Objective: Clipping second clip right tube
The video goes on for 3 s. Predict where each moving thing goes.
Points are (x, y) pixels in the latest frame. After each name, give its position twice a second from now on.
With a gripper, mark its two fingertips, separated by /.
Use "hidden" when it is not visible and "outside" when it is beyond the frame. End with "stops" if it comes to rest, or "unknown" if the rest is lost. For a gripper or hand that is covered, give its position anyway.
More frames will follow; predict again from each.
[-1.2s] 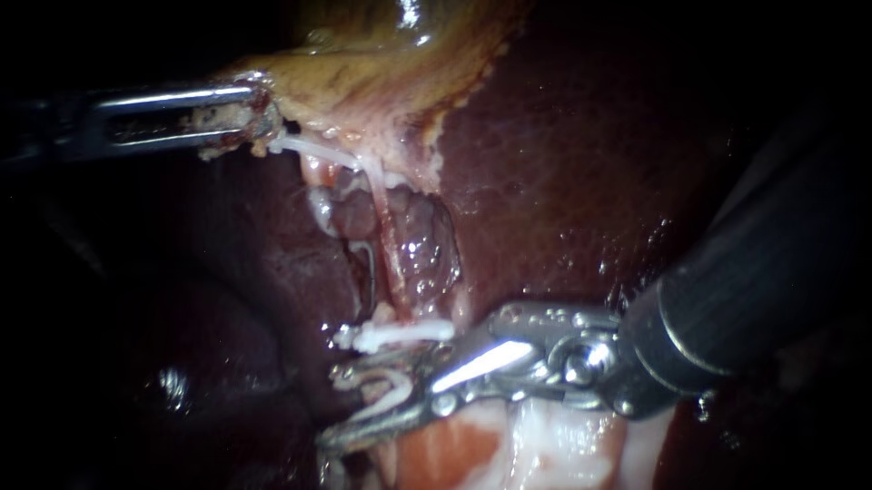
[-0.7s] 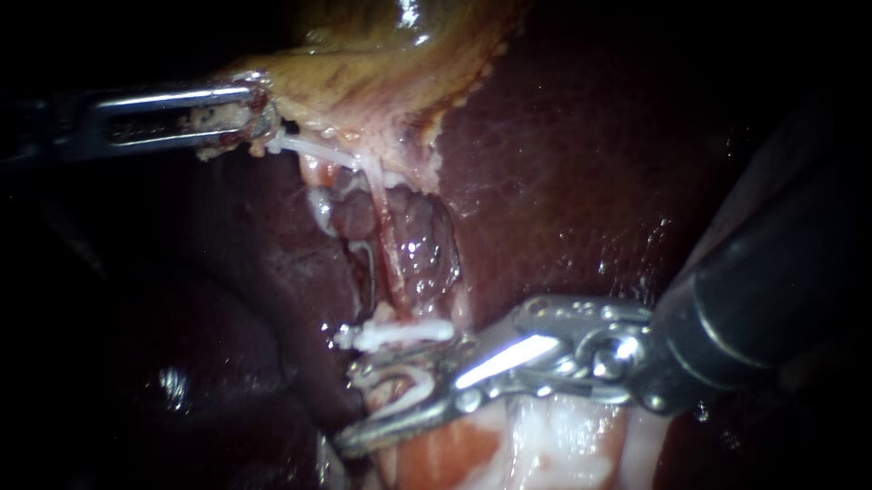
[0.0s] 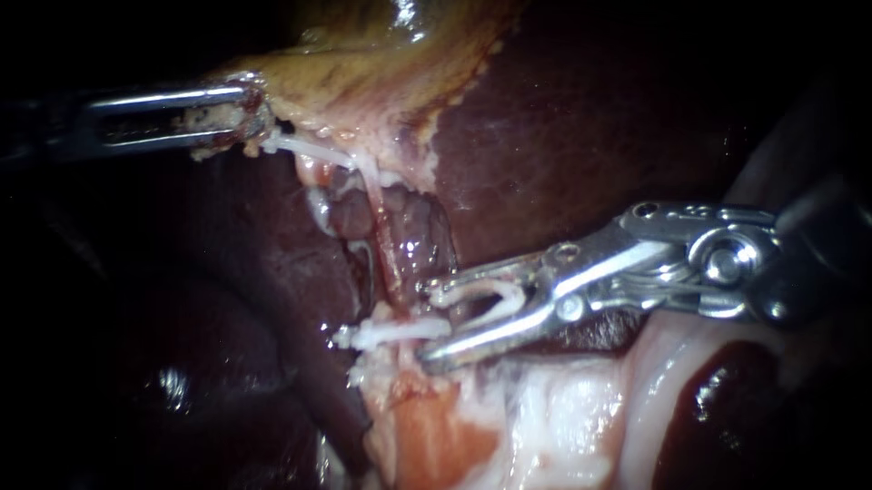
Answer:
white surgical clip: (481, 306) (436, 313) (406, 316) (398, 328) (395, 340) (388, 352) (380, 366)
thin pink tissue tube: (387, 244) (383, 244) (385, 243) (380, 246) (376, 250) (375, 255) (376, 259)
right gripper: (426, 291)/(421, 361) (390, 297)/(375, 365) (365, 300)/(349, 367) (352, 310)/(339, 380) (344, 321)/(334, 393) (337, 342)/(330, 396) (330, 369)/(324, 393)

